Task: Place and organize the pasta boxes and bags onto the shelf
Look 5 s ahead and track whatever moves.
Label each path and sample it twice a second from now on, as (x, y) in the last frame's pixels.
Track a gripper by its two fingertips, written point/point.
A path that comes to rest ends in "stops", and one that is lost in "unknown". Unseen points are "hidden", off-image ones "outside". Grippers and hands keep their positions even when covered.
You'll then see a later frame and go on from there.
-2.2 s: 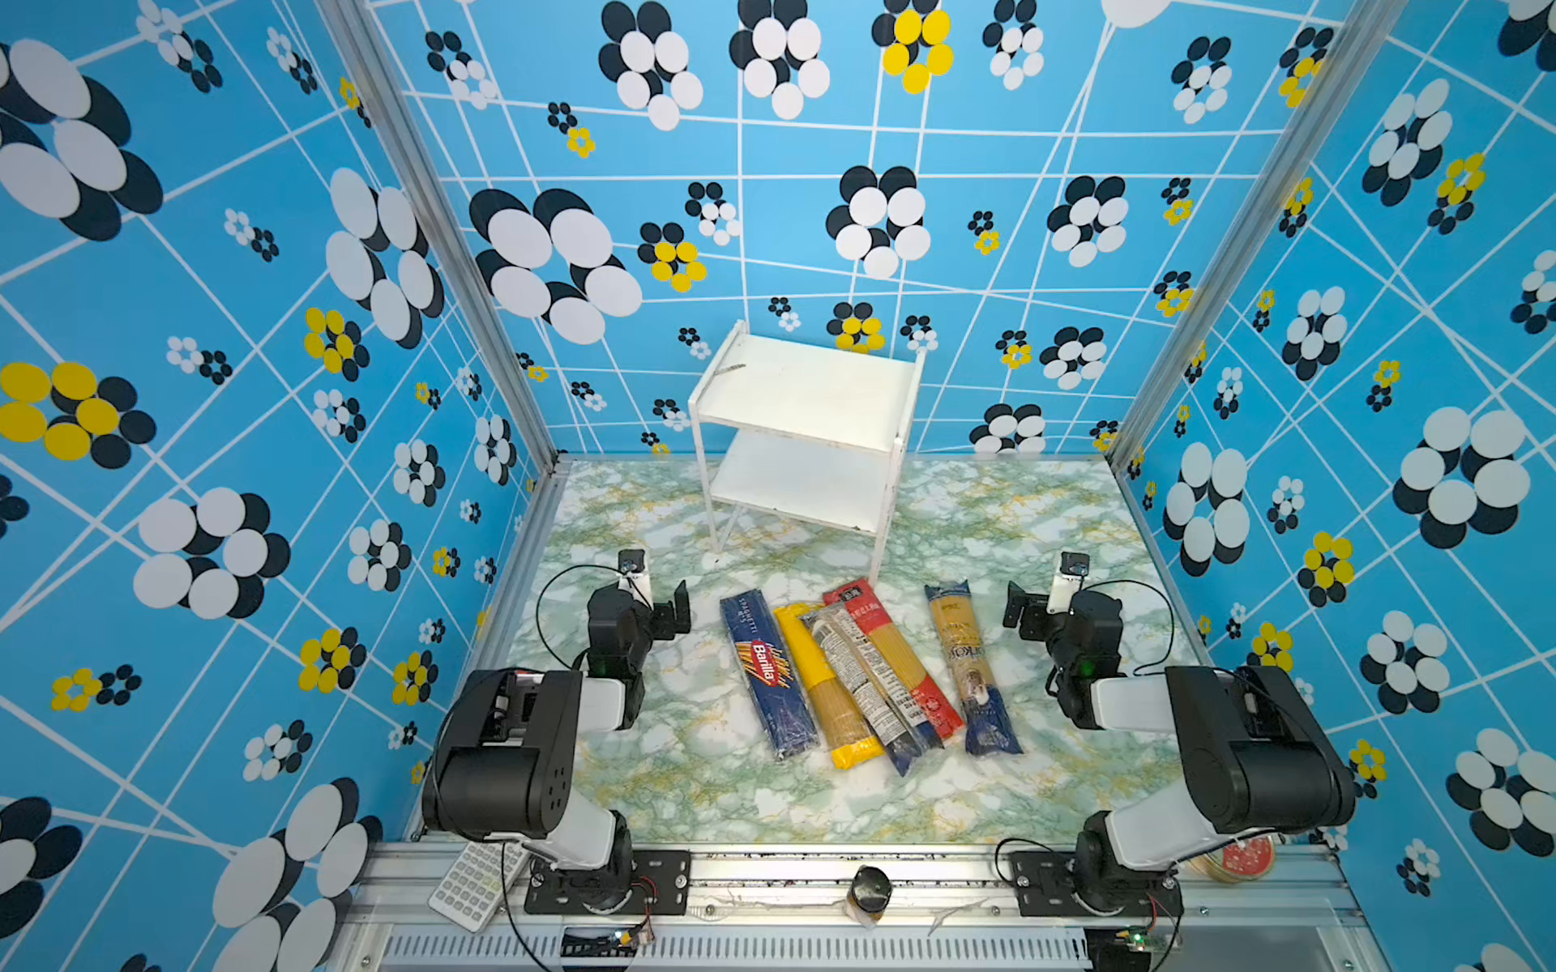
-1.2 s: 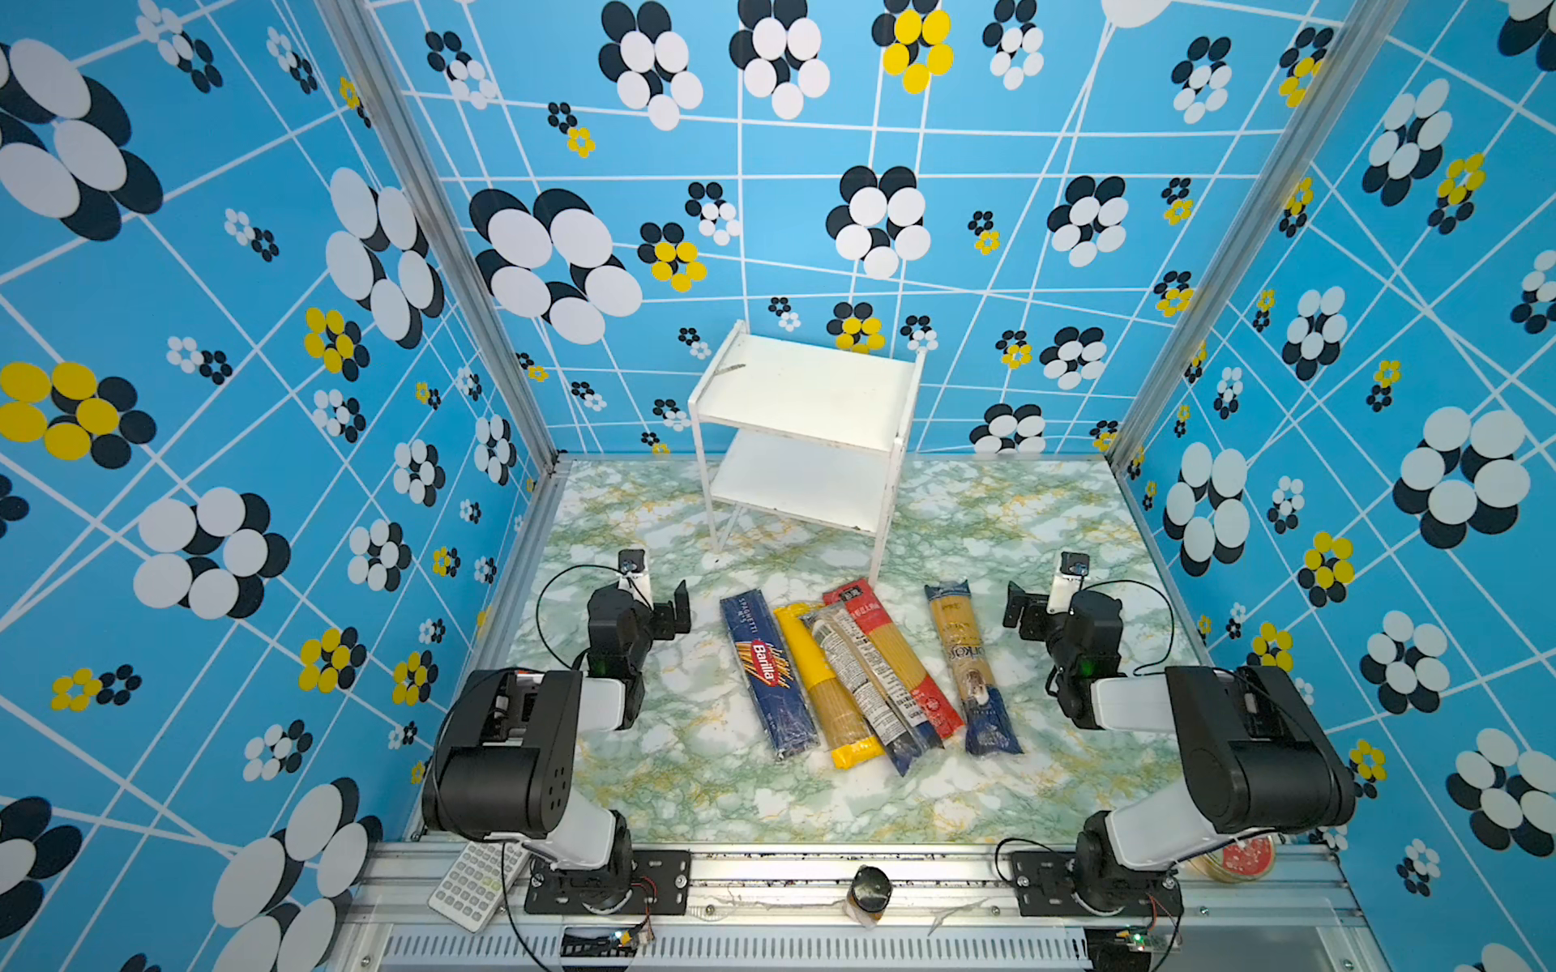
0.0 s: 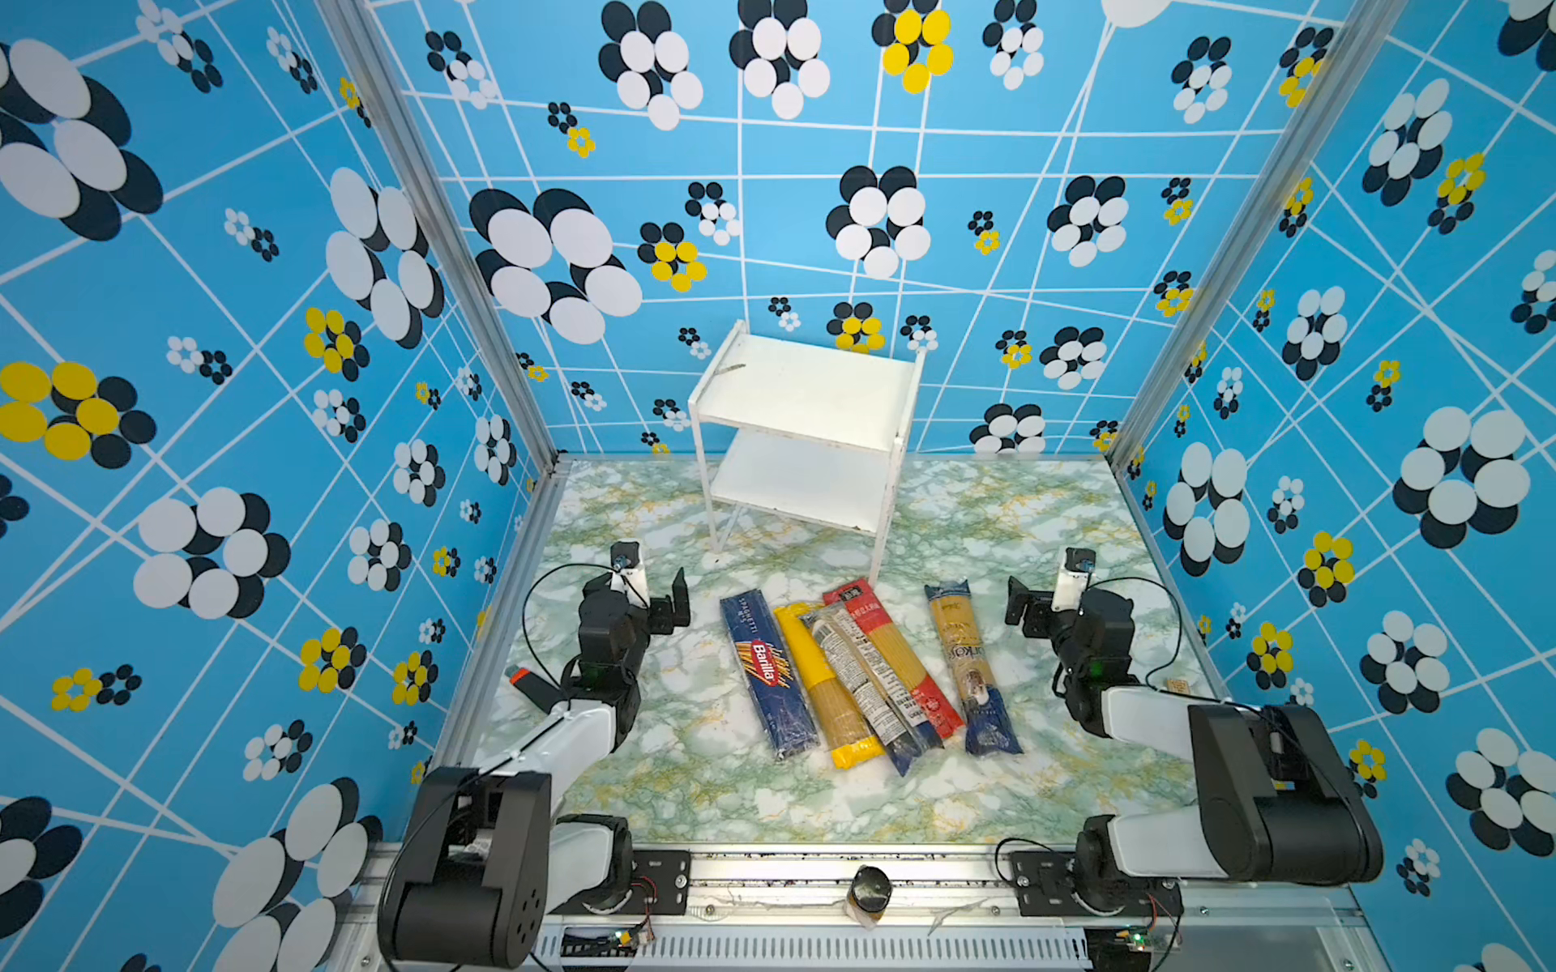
blue Barilla pasta box: (768, 671) (768, 671) (768, 671) (768, 671) (768, 671) (762, 671) (750, 672) (743, 673) (739, 673) (724, 677) (699, 680)
robot's left gripper: (620, 570)/(682, 573) (646, 610)/(710, 596) (713, 668)/(777, 663) (741, 678)/(803, 666) (735, 700)/(796, 684) (726, 710)/(786, 692) (697, 721)/(758, 700) (705, 716)/(767, 706) (714, 728)/(768, 722) (714, 733)/(742, 729) (689, 734)/(714, 727)
robot's right gripper: (1011, 579)/(1069, 582) (1000, 546)/(1056, 549) (963, 589)/(1015, 591) (961, 592)/(1014, 594) (960, 598)/(1013, 601) stops

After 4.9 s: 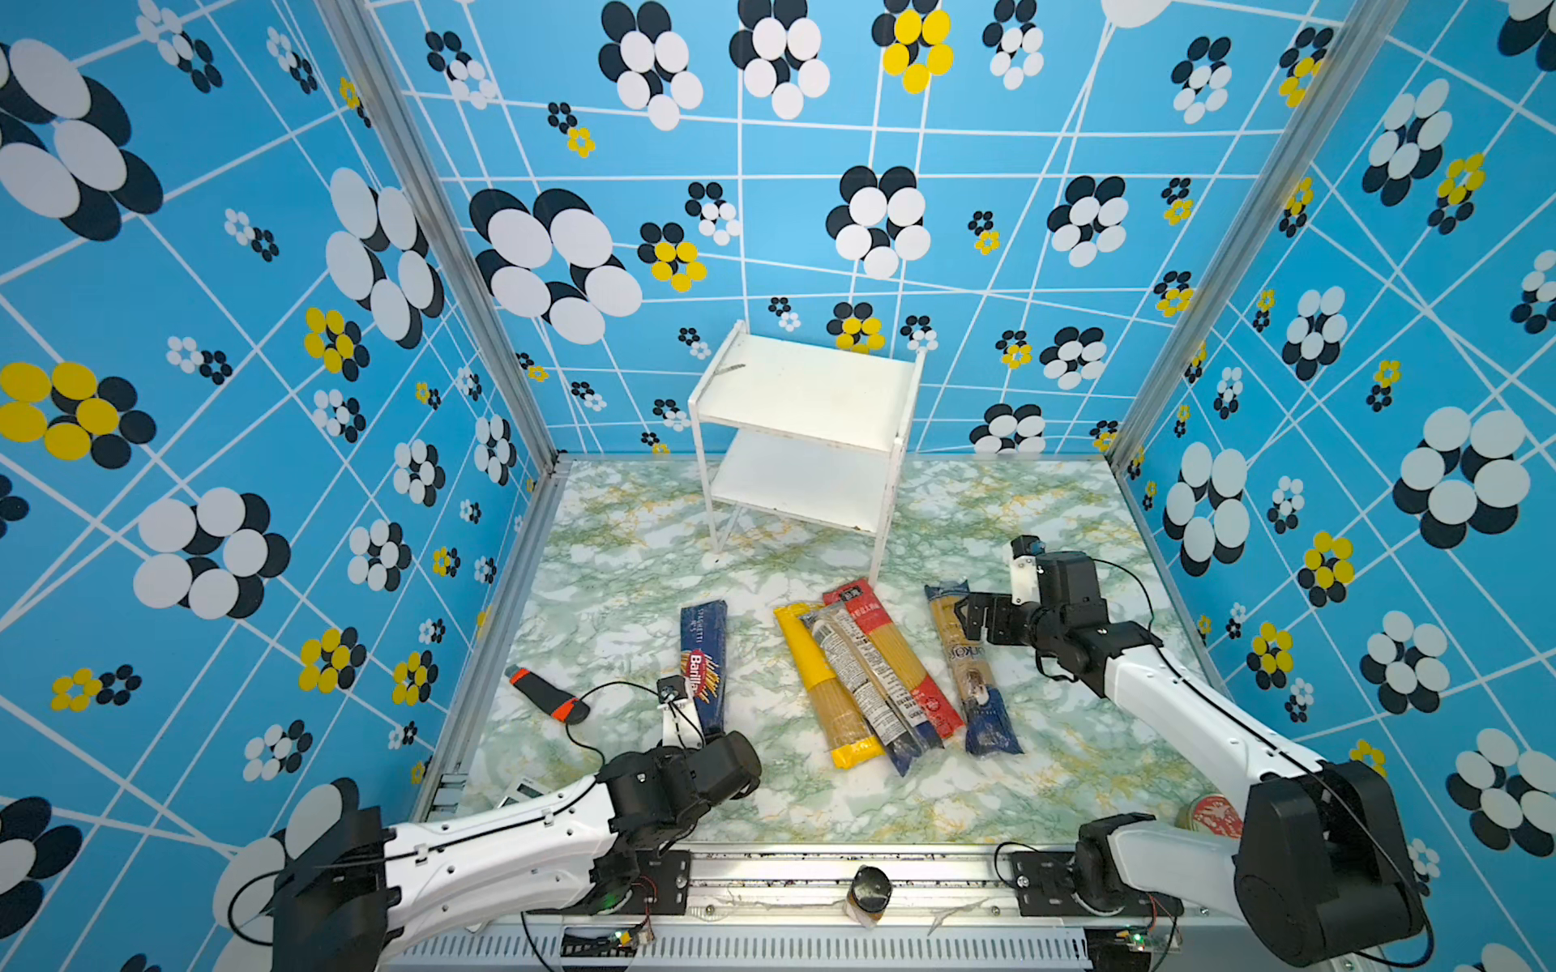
blue Barilla pasta box: (703, 683) (702, 659) (713, 628) (715, 600) (734, 549) (746, 423) (761, 385) (776, 347) (767, 352) (757, 356) (754, 364)
robot's left gripper: (693, 736)/(718, 730) (689, 710)/(715, 707) (690, 683)/(718, 683) (684, 667)/(711, 671) (695, 615)/(723, 626) (711, 495)/(741, 502) (743, 418)/(769, 423) (736, 399)/(762, 407) (730, 401)/(756, 409) (722, 402)/(747, 409) (718, 391)/(753, 399)

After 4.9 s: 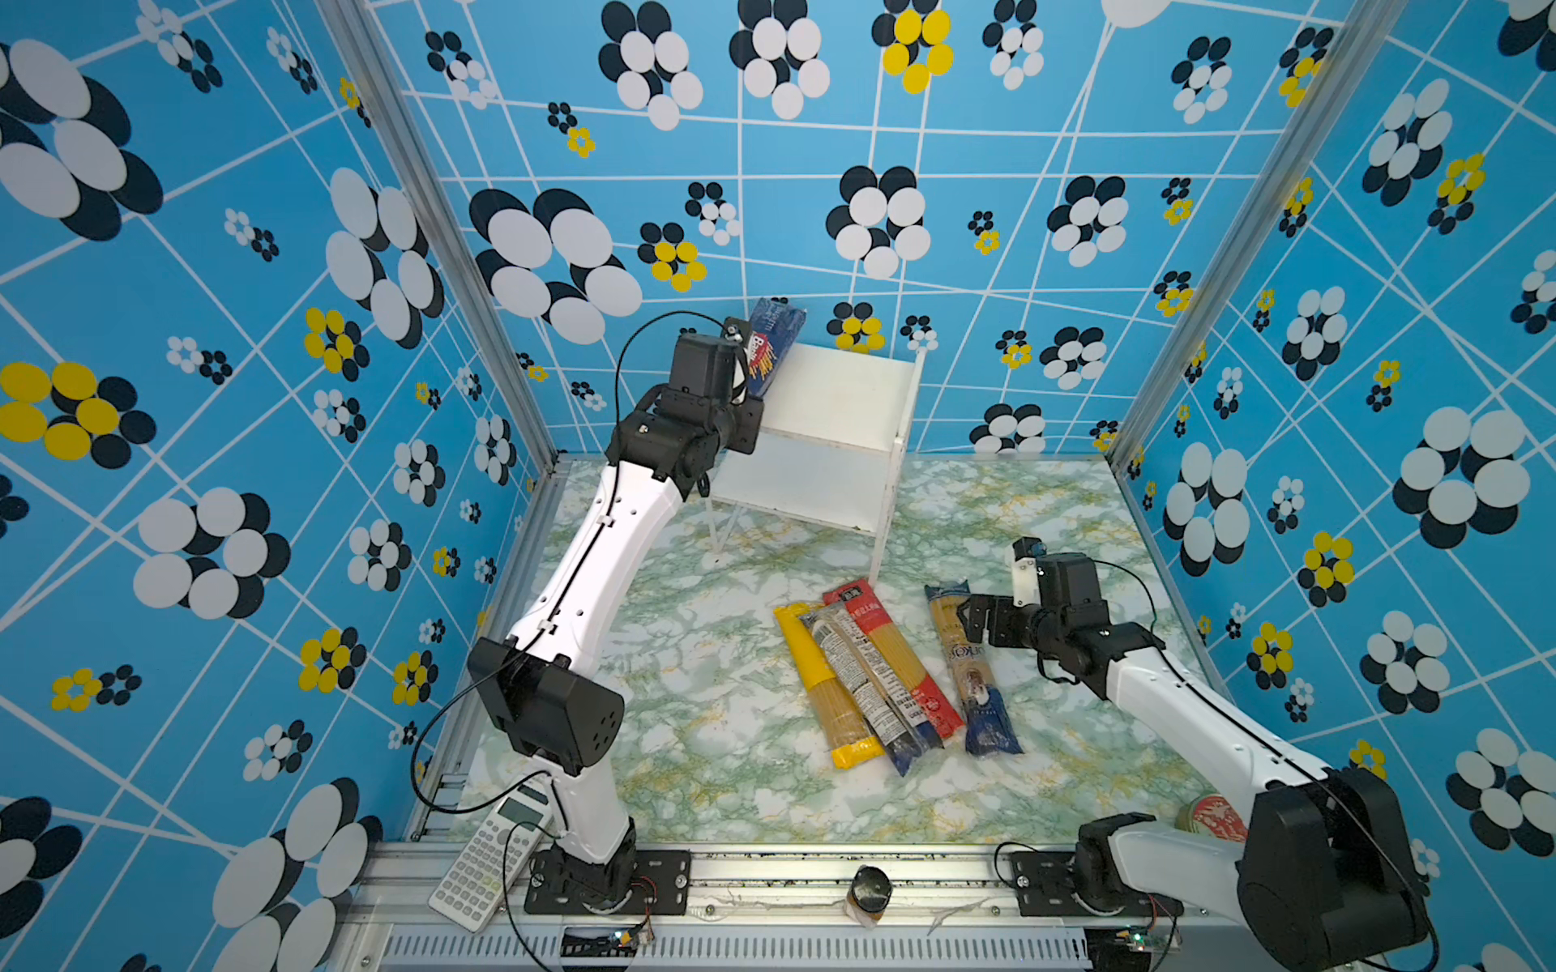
robot's left gripper: (718, 399)/(750, 408) (717, 385)/(759, 394) (682, 382)/(756, 396) (711, 516)/(781, 532) (710, 616)/(775, 622) (706, 631)/(769, 632) (708, 632)/(771, 632) (709, 639)/(771, 638) (703, 655)/(764, 652) (704, 659)/(766, 655) (725, 690)/(784, 690)
robot's right gripper: (958, 610)/(1012, 613) (958, 612)/(1012, 615) (949, 621)/(1002, 620) (897, 648)/(949, 624) (881, 699)/(929, 664) (859, 704)/(906, 665) (859, 685)/(909, 652) (875, 680)/(926, 650) (856, 685)/(907, 654) (837, 686)/(889, 656) (824, 688)/(875, 657)

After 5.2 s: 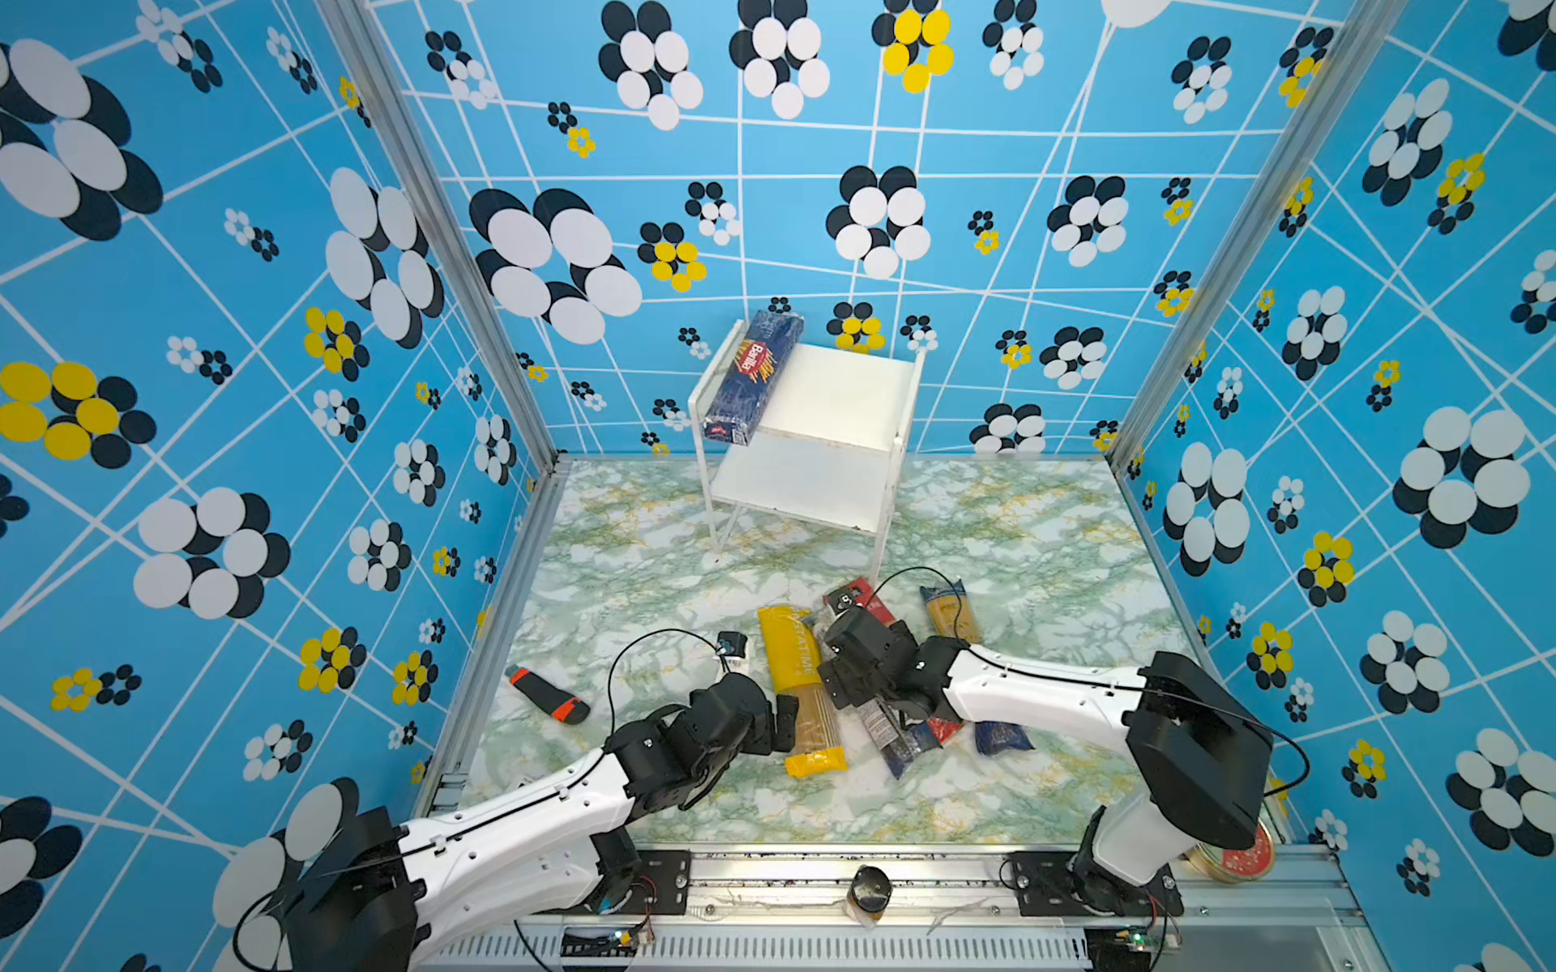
yellow spaghetti bag: (800, 690) (800, 690) (799, 689) (794, 687) (774, 682) (768, 679) (768, 678) (732, 690) (753, 659) (784, 605) (825, 506)
robot's left gripper: (736, 699)/(796, 704) (768, 706)/(831, 713) (769, 717)/(833, 721) (774, 724)/(837, 728) (728, 735)/(791, 736) (740, 727)/(800, 739) (759, 725)/(775, 727) (721, 730)/(739, 730) (732, 697)/(749, 695) (758, 659)/(776, 661) (794, 565)/(814, 571)
robot's right gripper: (830, 671)/(882, 641) (842, 658)/(895, 629) (859, 659)/(913, 632) stops

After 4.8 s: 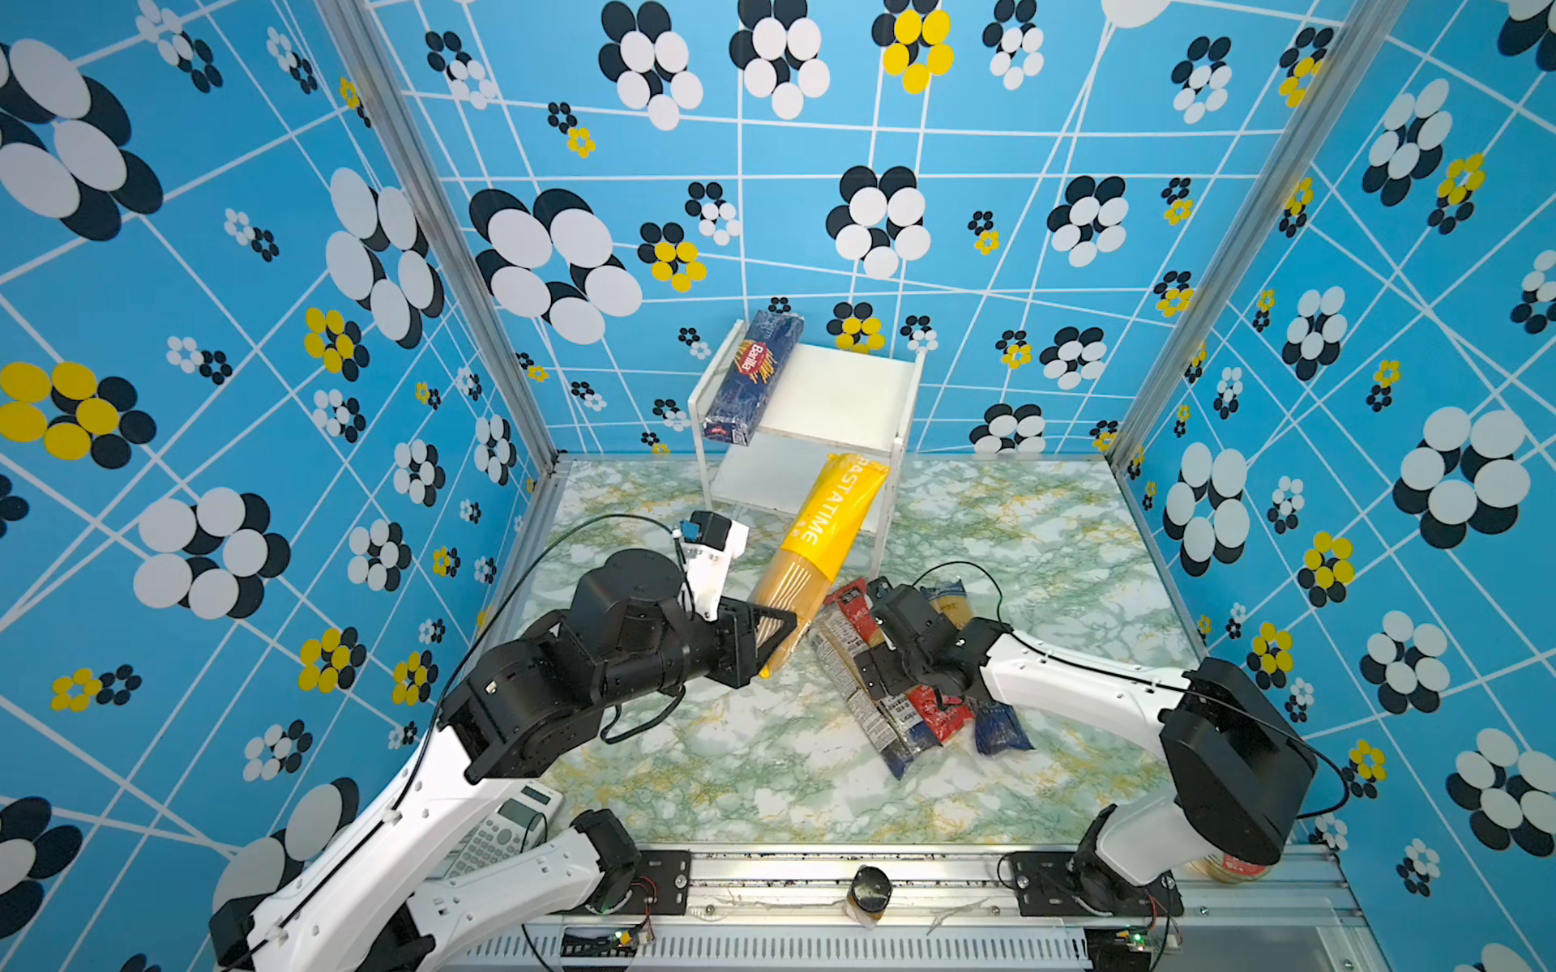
yellow spaghetti bag: (807, 564) (851, 420) (861, 340) (836, 350) (824, 362) (819, 367) (807, 389) stops
robot's left gripper: (777, 615)/(795, 619) (816, 478)/(836, 484) (828, 401)/(849, 406) (809, 404)/(829, 408) (799, 412)/(819, 417) (795, 414)/(814, 419) (784, 412)/(816, 419) (771, 381)/(835, 393) (762, 403)/(839, 423) (717, 559)/(789, 570) (704, 636)/(770, 636)
robot's right gripper: (864, 668)/(916, 642) (866, 673)/(917, 646) (868, 677)/(919, 650) (869, 679)/(919, 652) (868, 680)/(919, 652) (868, 680)/(919, 652) (868, 680)/(919, 652) (872, 683)/(922, 654) (884, 673)/(935, 642) (910, 692)/(961, 657) (860, 703)/(905, 661)

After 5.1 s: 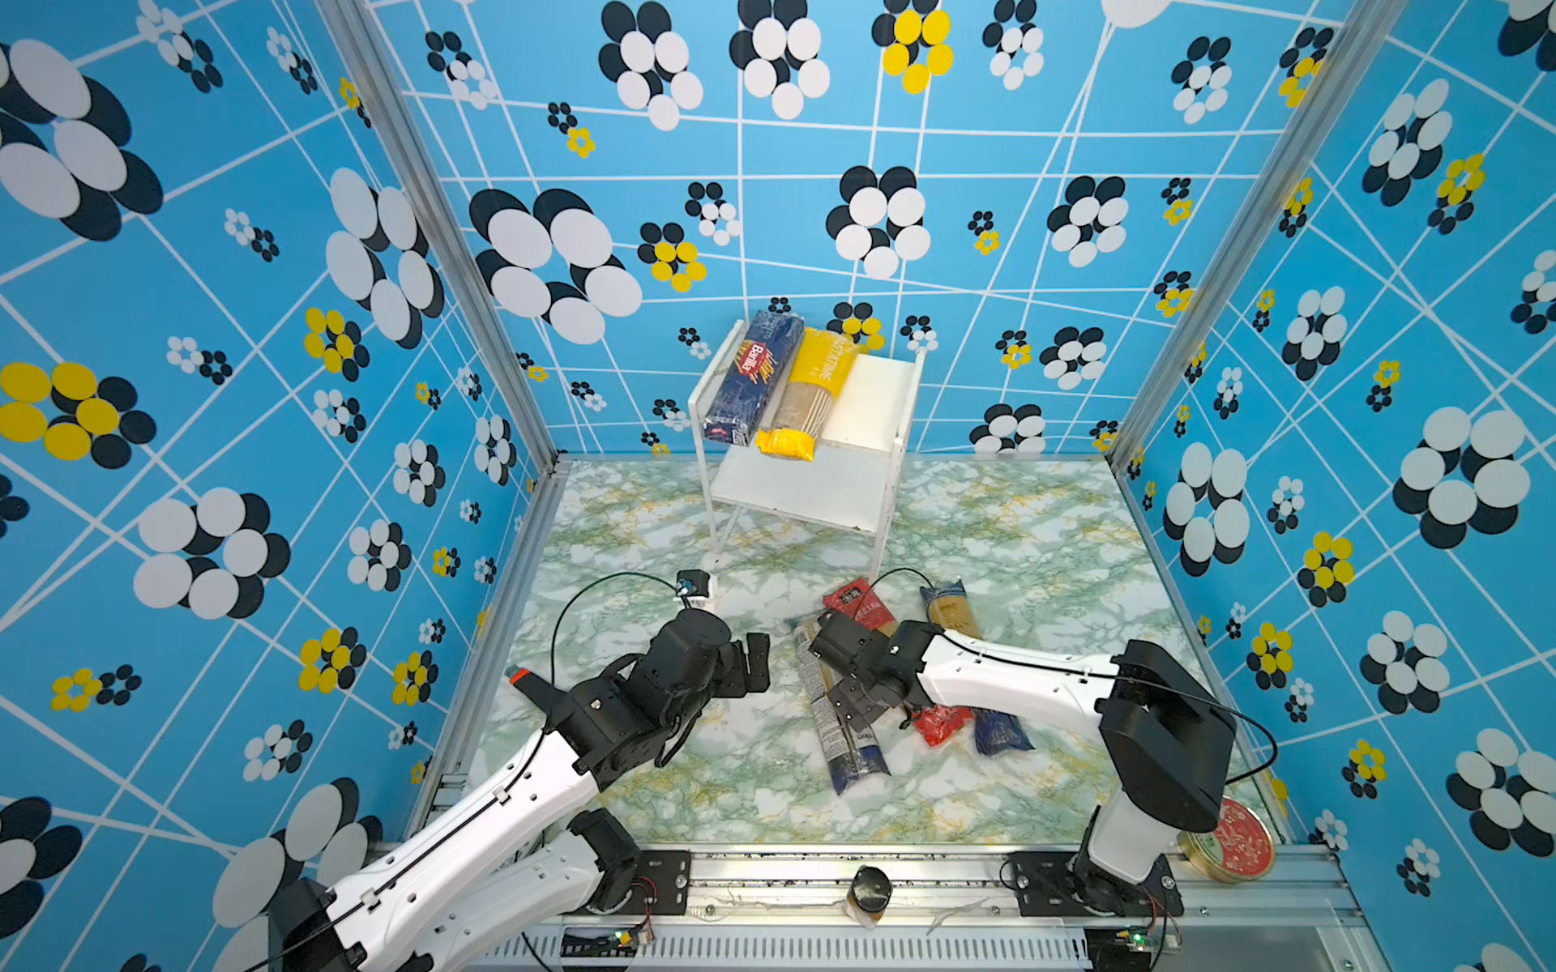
clear spaghetti bag with white label: (839, 702) (839, 702) (834, 699) (814, 678) (797, 666) (797, 666) (789, 666) stops
robot's left gripper: (702, 641)/(768, 641) (706, 662)/(769, 658) (706, 666)/(769, 662) (703, 670)/(766, 665) (710, 683)/(771, 680) (729, 688)/(789, 686) (727, 696)/(787, 691) (725, 706)/(784, 703) (743, 712)/(804, 719) (766, 704)/(828, 715) (739, 720)/(803, 718)
robot's right gripper: (851, 701)/(897, 659) (824, 714)/(870, 672) (817, 739)/(859, 703) (800, 688)/(821, 679) (781, 675)/(823, 662) (841, 681)/(885, 656) (840, 718)/(880, 683) (803, 720)/(843, 683) (850, 675)/(897, 644) (860, 678)/(908, 648) (862, 680)/(911, 651)

